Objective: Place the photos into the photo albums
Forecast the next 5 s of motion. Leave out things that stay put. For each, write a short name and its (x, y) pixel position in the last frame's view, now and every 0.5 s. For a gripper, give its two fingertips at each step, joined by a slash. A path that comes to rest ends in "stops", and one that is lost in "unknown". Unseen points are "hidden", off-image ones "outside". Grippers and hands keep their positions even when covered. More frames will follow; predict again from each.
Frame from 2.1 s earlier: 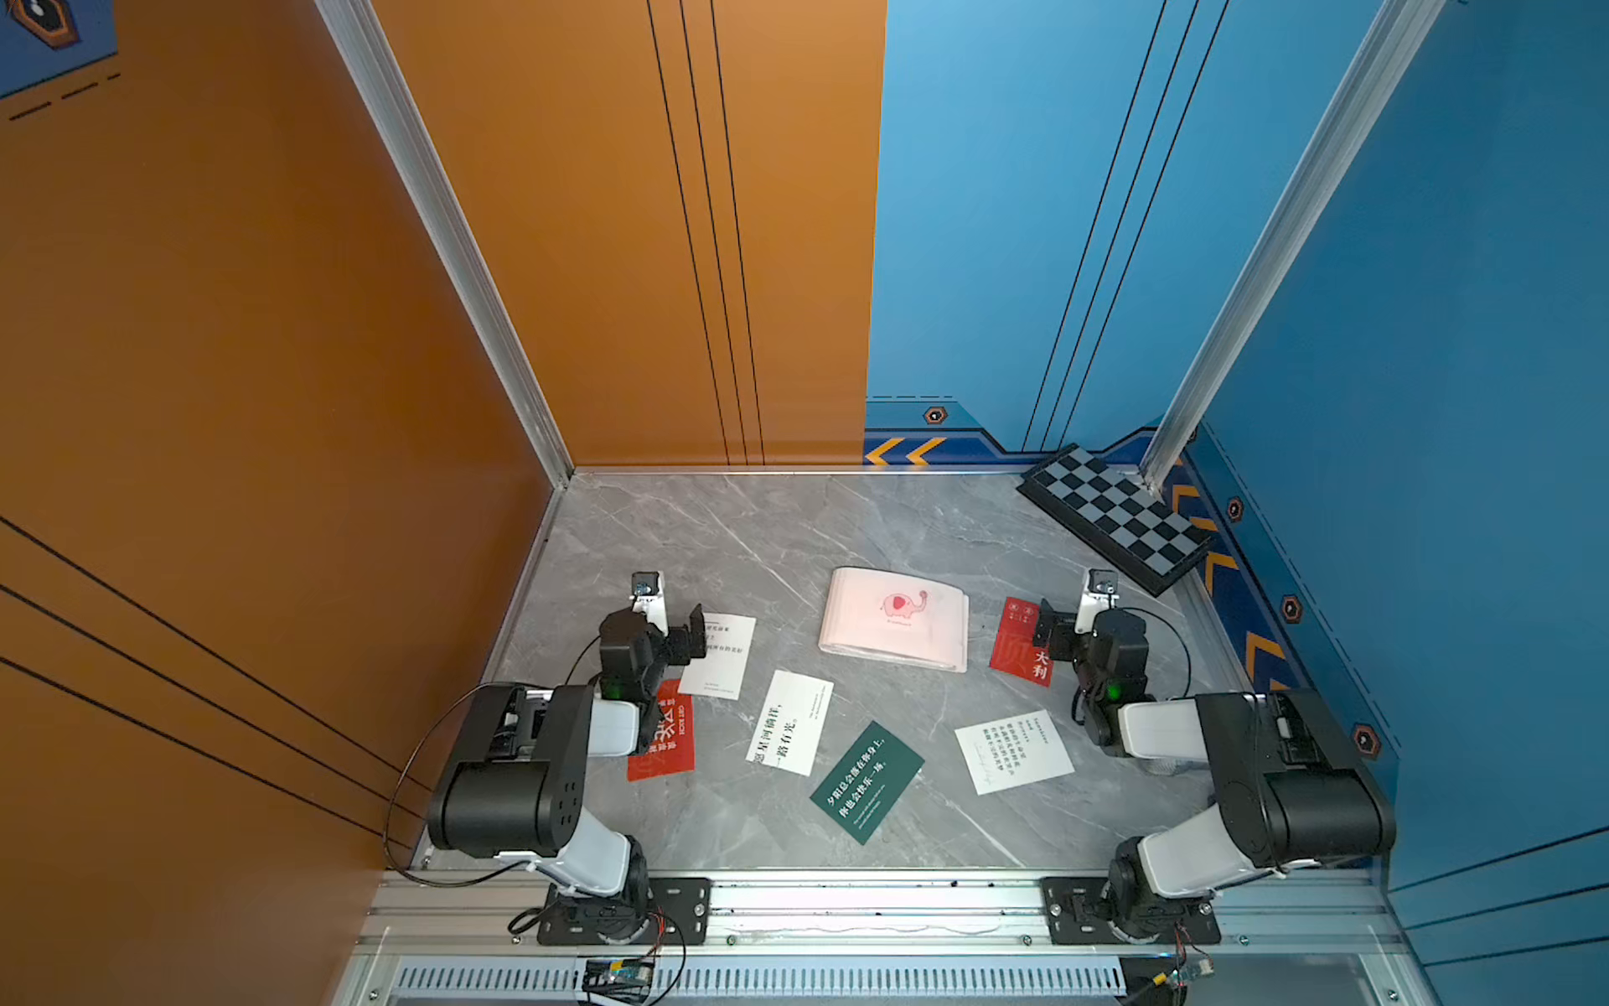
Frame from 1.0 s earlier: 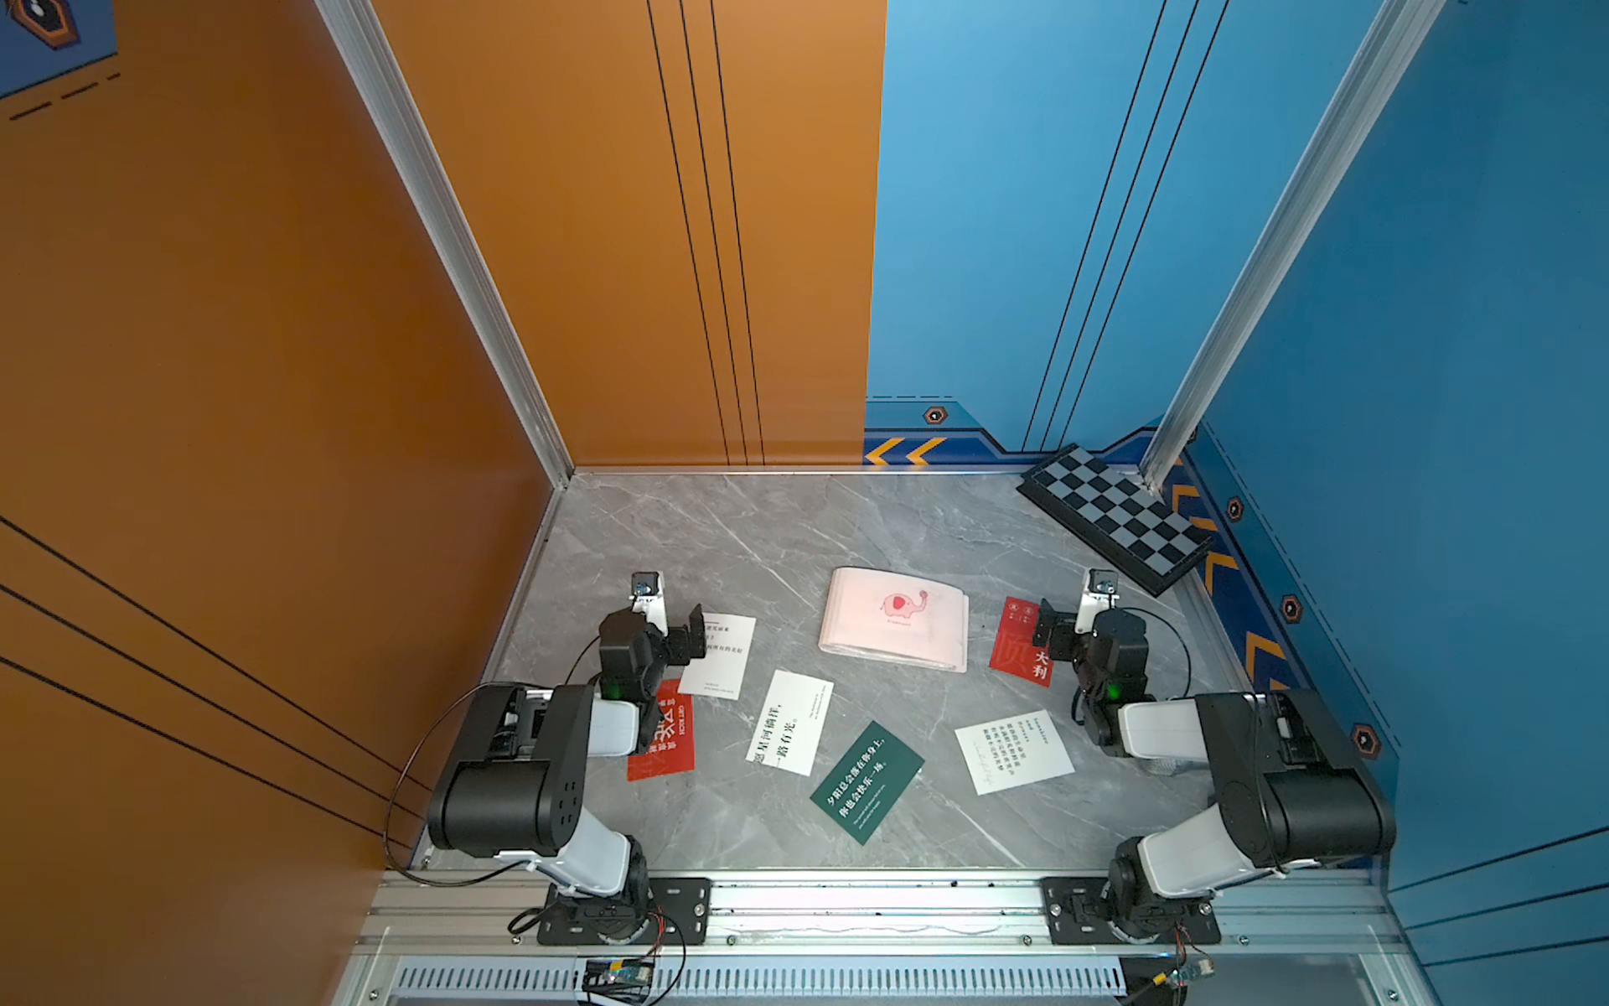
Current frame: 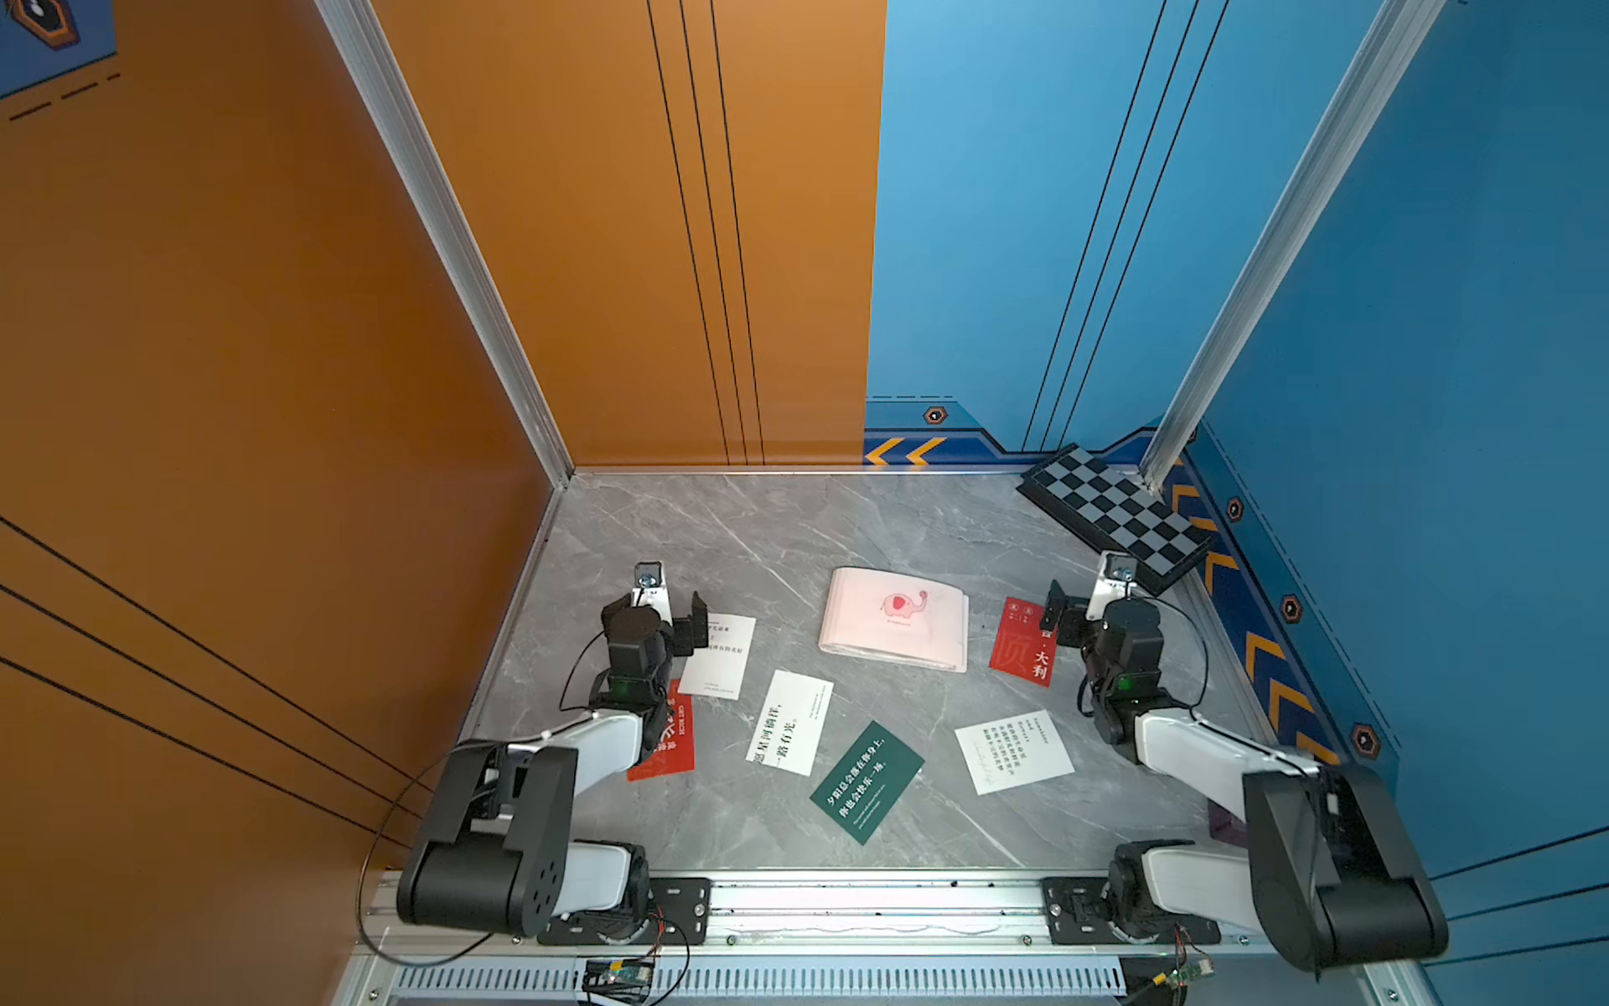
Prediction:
left gripper: (699, 591)/(631, 594) (707, 563)/(669, 576) (814, 616)/(804, 591) (850, 618)/(839, 591) (869, 625)/(856, 594) (880, 620)/(865, 589) (870, 596)/(851, 566) (810, 551)/(785, 527) (763, 581)/(739, 561) (772, 583)/(749, 563) (780, 586)/(760, 565)
right gripper: (1051, 581)/(1116, 589) (1006, 561)/(1031, 548) (930, 589)/(950, 563) (923, 601)/(944, 574) (927, 598)/(949, 572) (932, 567)/(958, 546) (907, 522)/(936, 505) (832, 511)/(860, 492) (765, 521)/(794, 501) (828, 526)/(857, 506) (892, 530)/(920, 510)

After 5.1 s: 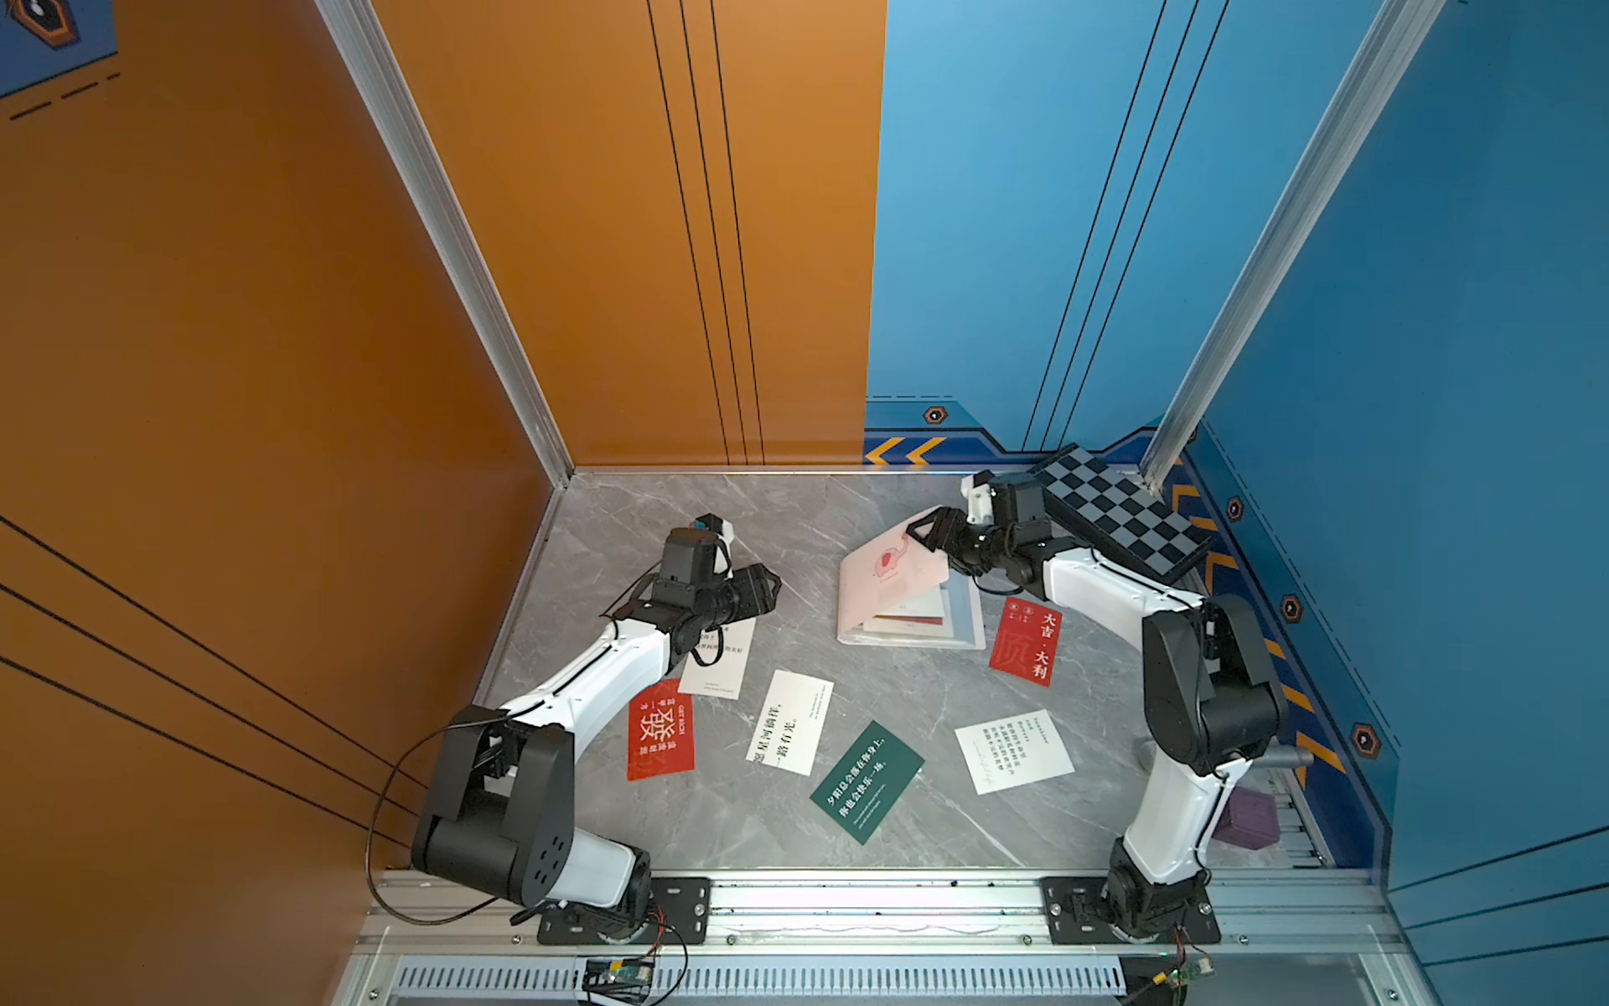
pink photo album: (905, 591) (893, 597) (870, 601) (870, 599) (870, 601) (860, 601) (850, 604) (842, 606) (842, 605) stops
left gripper: (782, 586)/(762, 566) (777, 573)/(756, 562) (787, 581)/(769, 572) (798, 583)/(778, 566) (813, 580)/(796, 565) (791, 598)/(778, 576) (797, 607)/(786, 583) (811, 614)/(800, 589) (823, 616)/(810, 591) (822, 611)/(805, 587) (777, 587)/(756, 570)
right gripper: (905, 531)/(933, 511) (804, 515)/(834, 494) (759, 528)/(790, 506) (772, 525)/(802, 506) (772, 524)/(802, 506) (816, 522)/(846, 504) (874, 555)/(903, 533) (917, 589)/(945, 563) (897, 580)/(925, 556) (861, 561)/(889, 539) (794, 543)/(824, 522)

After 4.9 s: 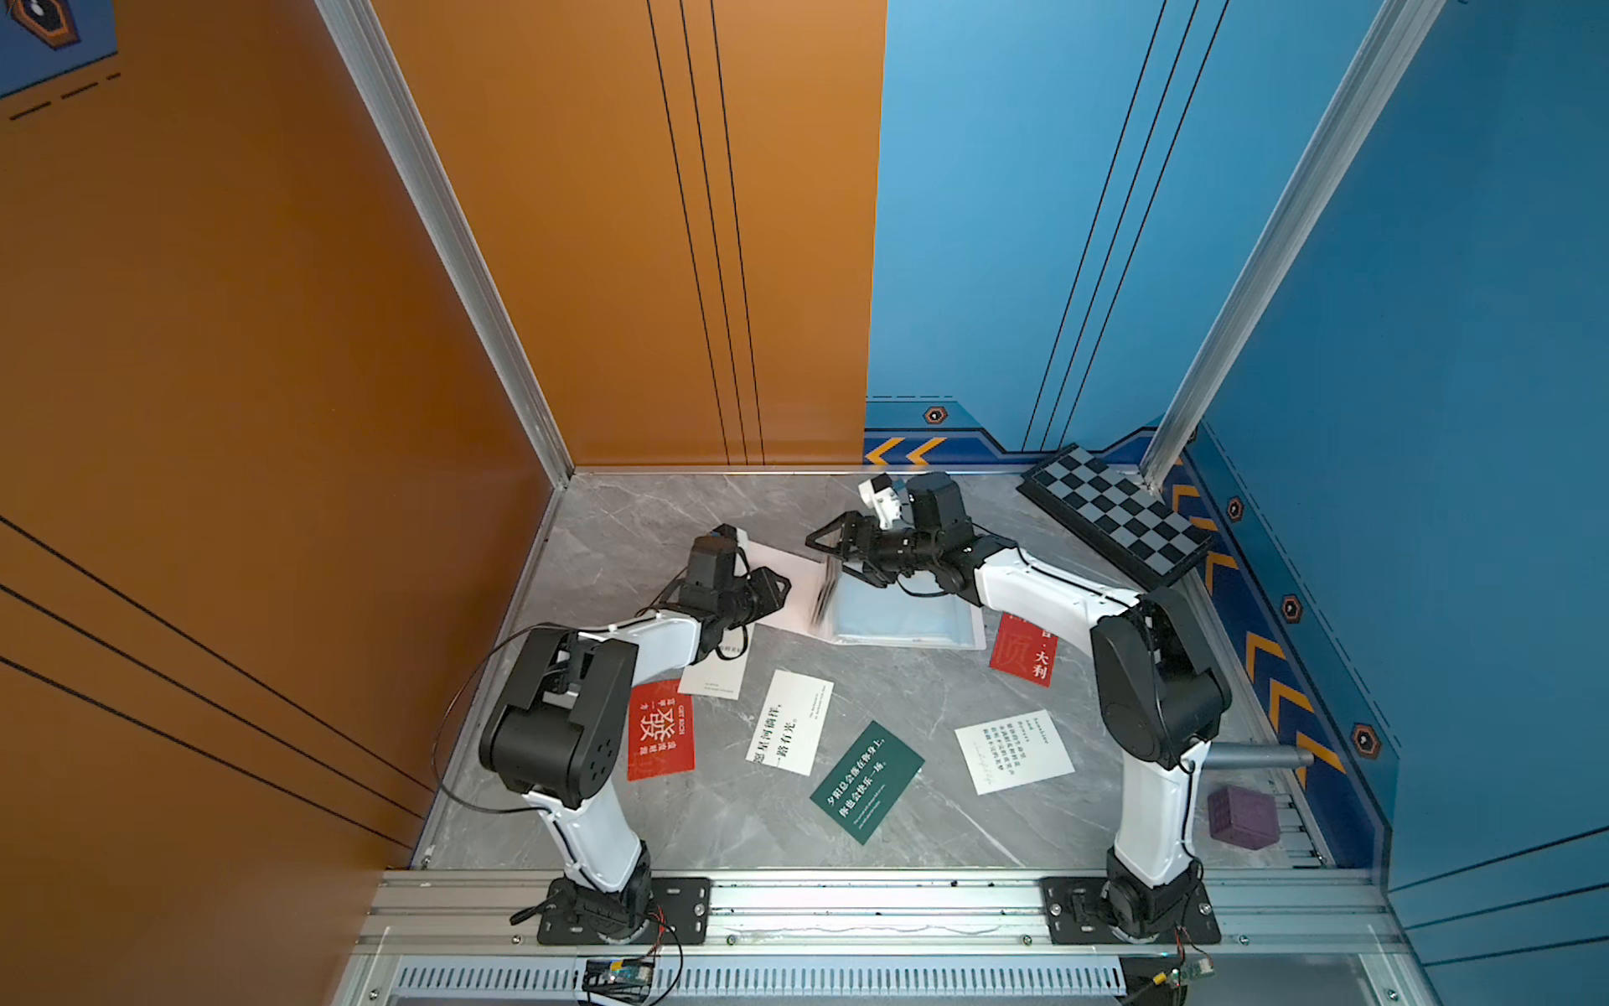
pink photo album: (855, 599) (845, 596) (842, 606) (842, 606) (841, 595) (840, 582) (839, 572) stops
left gripper: (789, 589)/(769, 571) (727, 581)/(704, 566) (764, 611)/(744, 596) (807, 656)/(797, 629) (806, 637)/(799, 610) (802, 613)/(794, 585) (790, 594)/(782, 566) (775, 589)/(766, 558) (765, 627)/(760, 594) (759, 662)/(754, 627) (757, 666)/(752, 634)
right gripper: (804, 541)/(835, 521) (752, 551)/(779, 526) (855, 581)/(880, 556) (862, 641)/(882, 611) (873, 634)/(892, 604) (872, 614)/(891, 588) (867, 599)/(888, 574) (860, 589)/(880, 563) (824, 579)/(844, 549) (798, 570)/(818, 539) (792, 563)/(812, 533)

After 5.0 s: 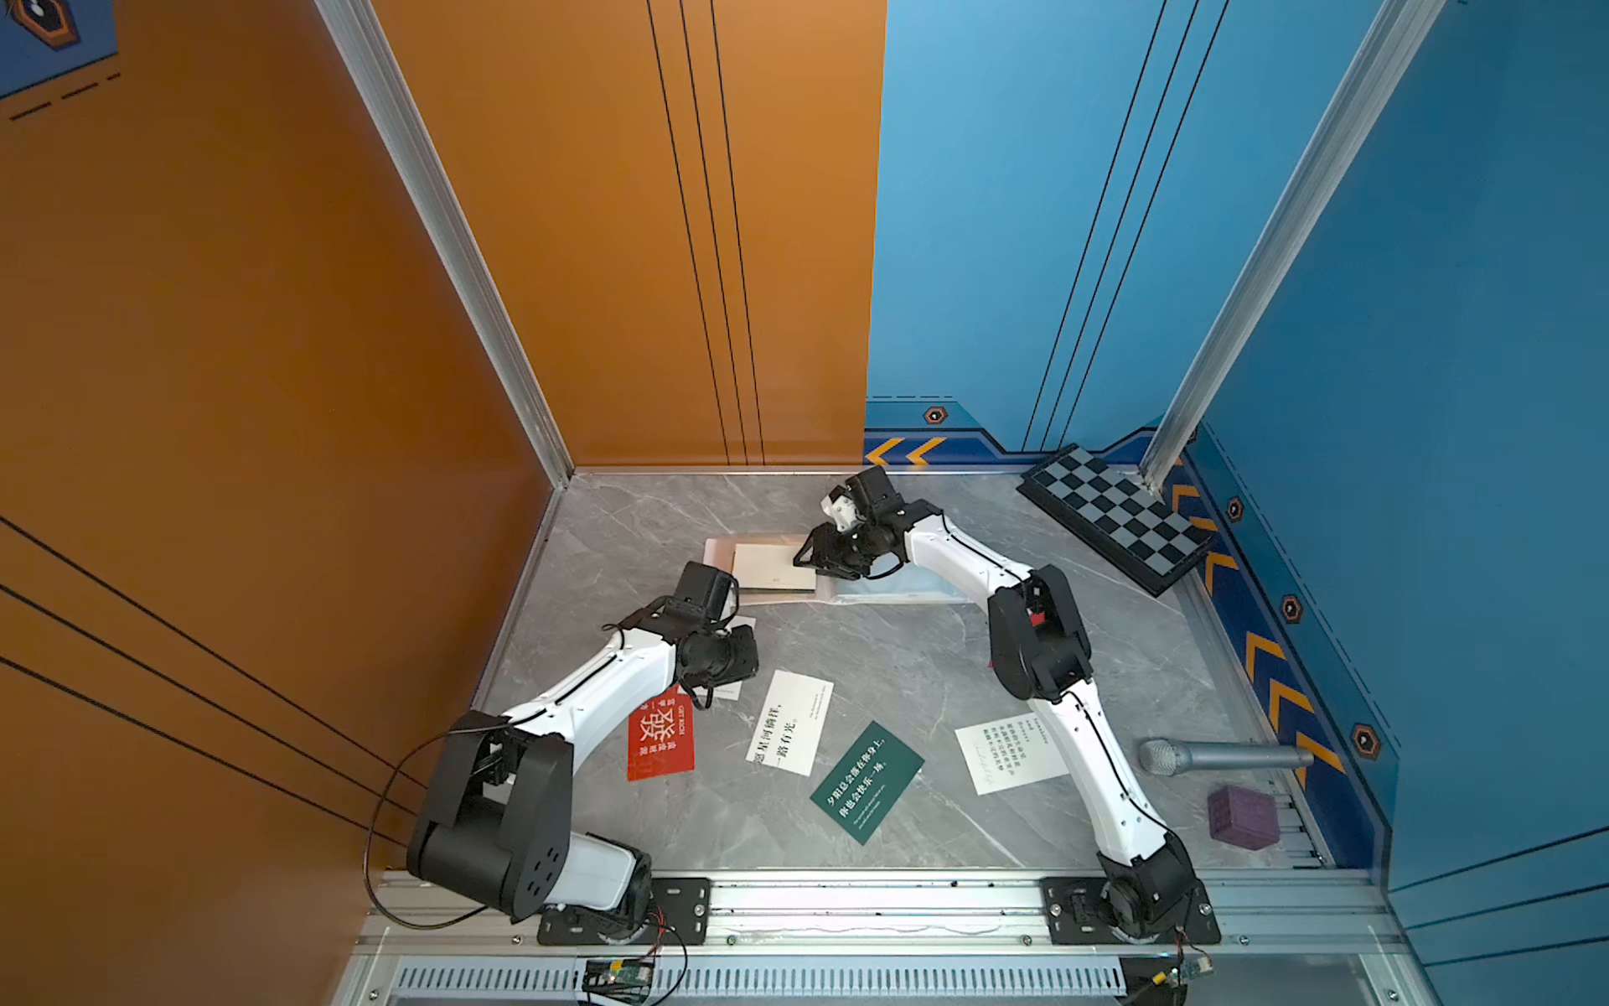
white card with two lines of text: (789, 722) (789, 722) (791, 717) (796, 704) (801, 692) (812, 677) (820, 668) (828, 661) stops
left gripper: (757, 666)/(752, 634) (779, 697)/(762, 659) (796, 740)/(781, 701) (801, 728)/(785, 692) (806, 717)/(789, 683) (804, 690)/(786, 657) (804, 670)/(785, 637) (805, 654)/(785, 621) (808, 654)/(788, 621) (815, 648)/(795, 615) (818, 643)/(798, 611)
right gripper: (792, 563)/(812, 533) (802, 576)/(822, 546) (809, 623)/(826, 590) (808, 632)/(824, 600) (807, 642)/(822, 609) (823, 634)/(841, 603) (840, 627)/(860, 598) (854, 623)/(874, 595) stops

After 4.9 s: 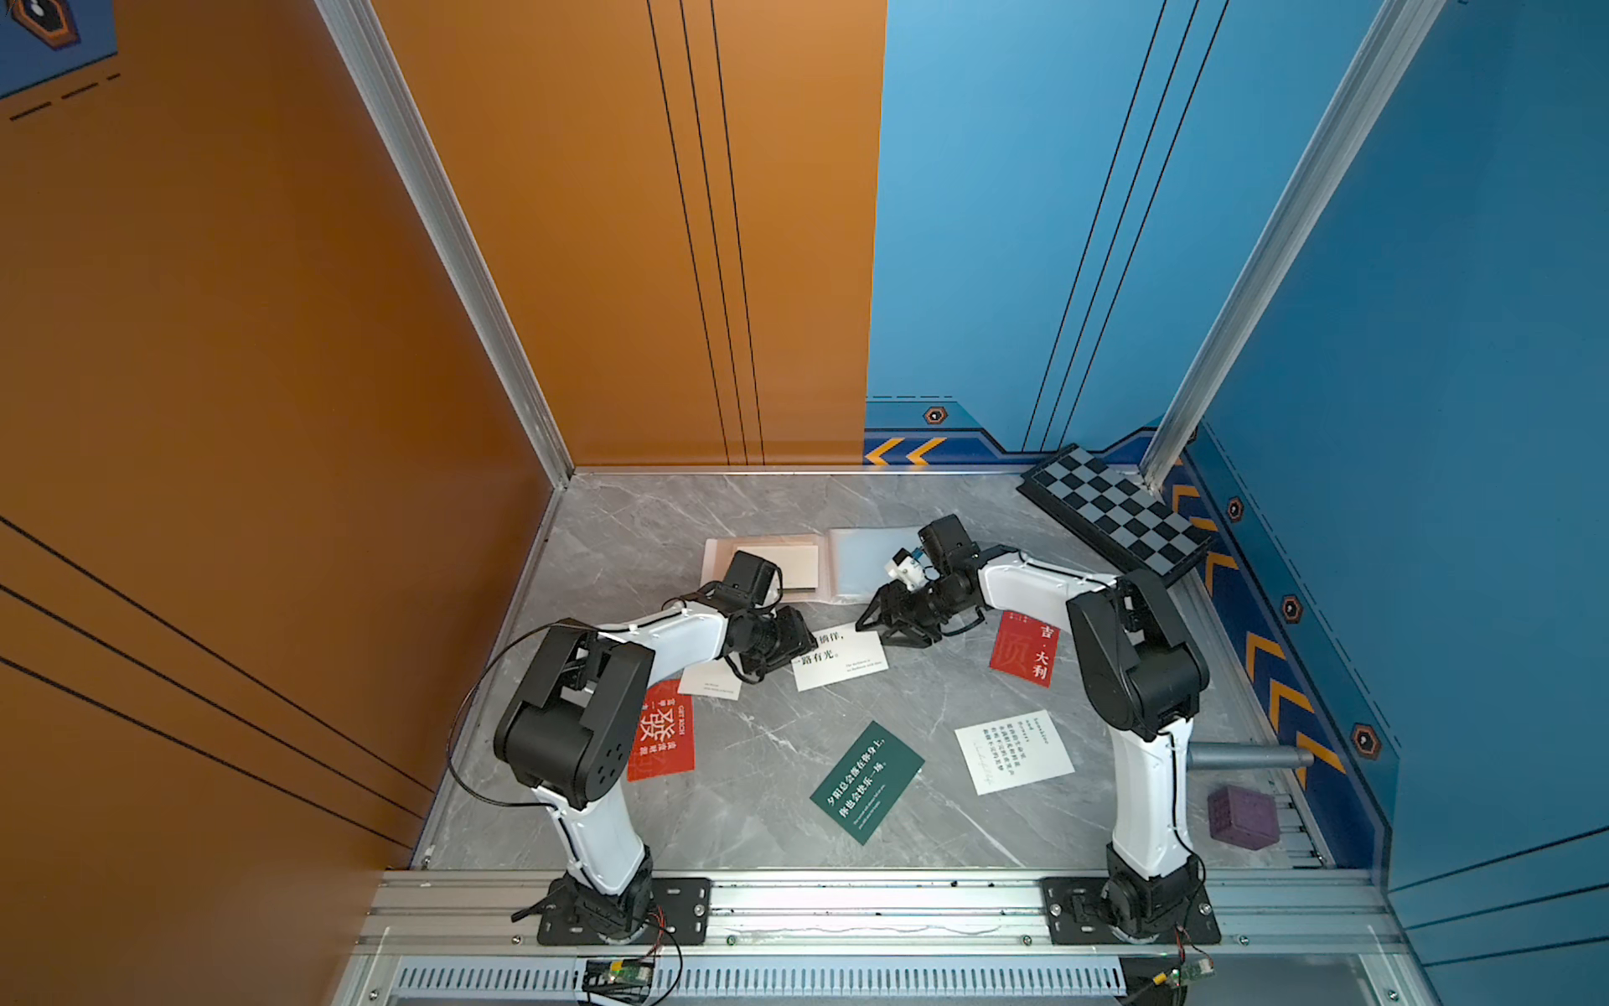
white card with two lines of text: (837, 656) (840, 652) (840, 651) (840, 647) (843, 645) (845, 630) (848, 604) (852, 578) (862, 548) stops
left gripper: (817, 644)/(797, 611) (819, 641)/(799, 609) (822, 641)/(802, 609) (824, 644)/(804, 611) (823, 647)/(804, 618) (786, 640)/(766, 615) (774, 619)/(751, 599) (765, 586)/(740, 566) (750, 546)/(727, 523) (754, 529)/(729, 504) (736, 532)/(711, 506)
right gripper: (855, 626)/(872, 599) (860, 617)/(877, 596) (862, 623)/(877, 605) (865, 621)/(875, 611) (875, 625)/(882, 618) (880, 615)/(885, 610) (883, 597)/(888, 592) (890, 573)/(895, 570) (895, 545)/(900, 540) stops

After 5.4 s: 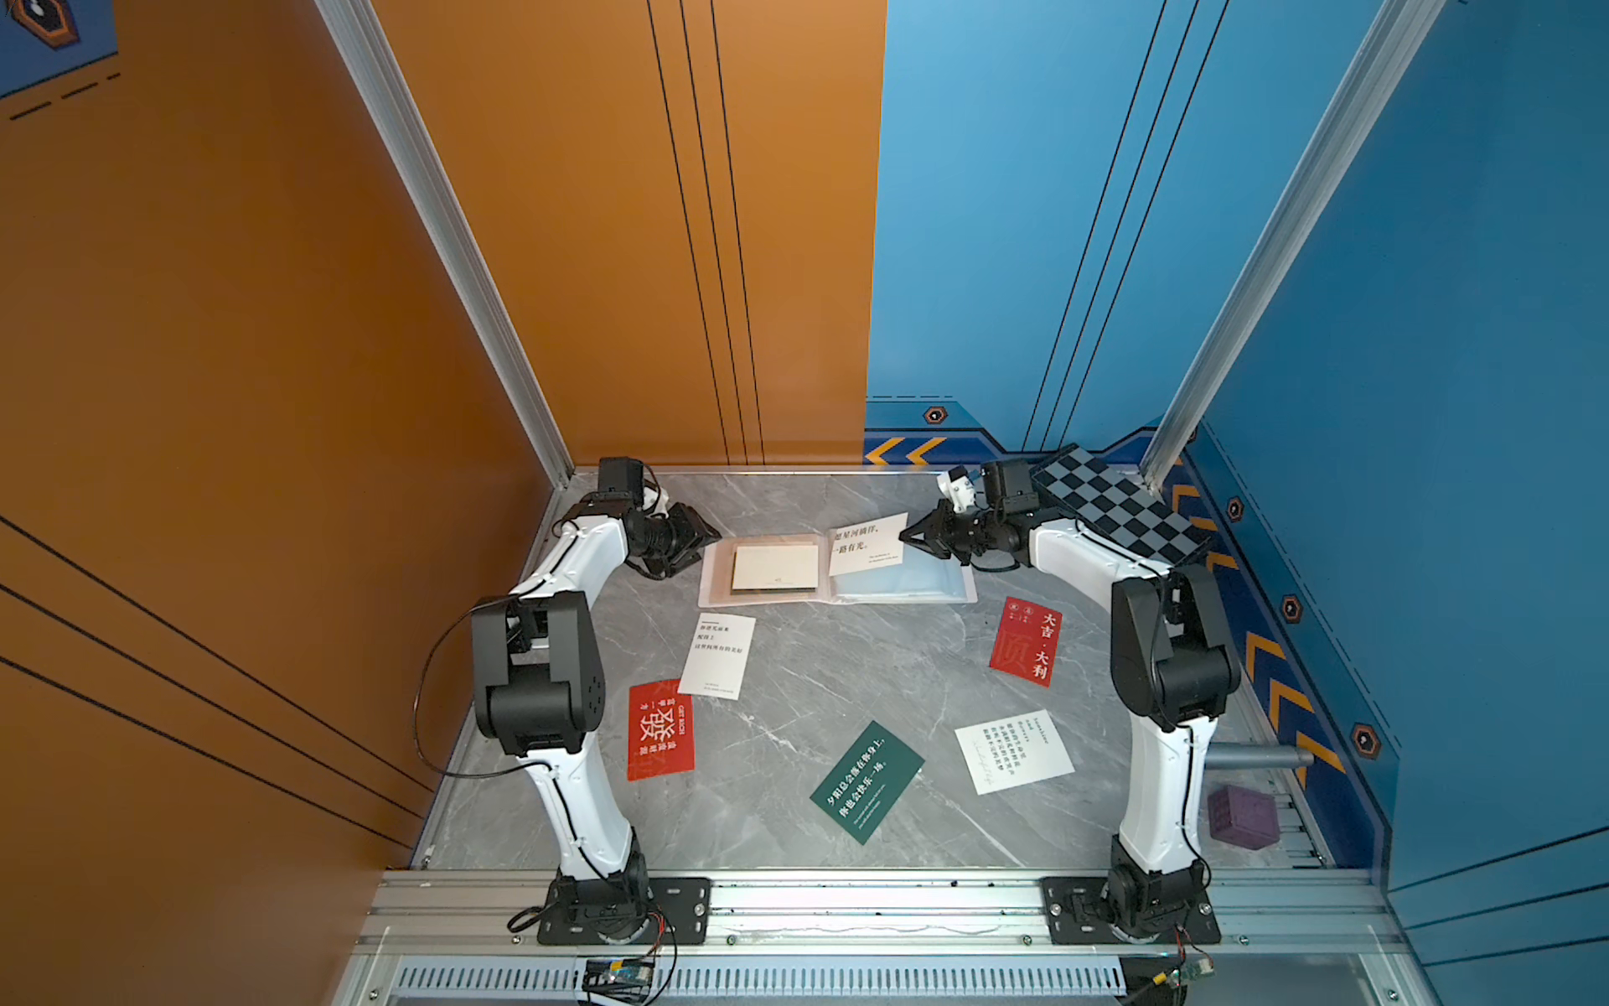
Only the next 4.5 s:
white card with two lines of text: (867, 546) (862, 551) (860, 548) (852, 553) (851, 562) (847, 567) (835, 562) (820, 560) (802, 563) (792, 565)
right gripper: (898, 536)/(902, 533) (890, 543)/(895, 538) (888, 541)/(893, 538) (882, 548)/(888, 543) (884, 557)/(889, 552) (882, 562)/(887, 557) (869, 557)/(874, 552) (854, 555)/(859, 550) (840, 558)/(845, 553) (833, 561)/(838, 554)

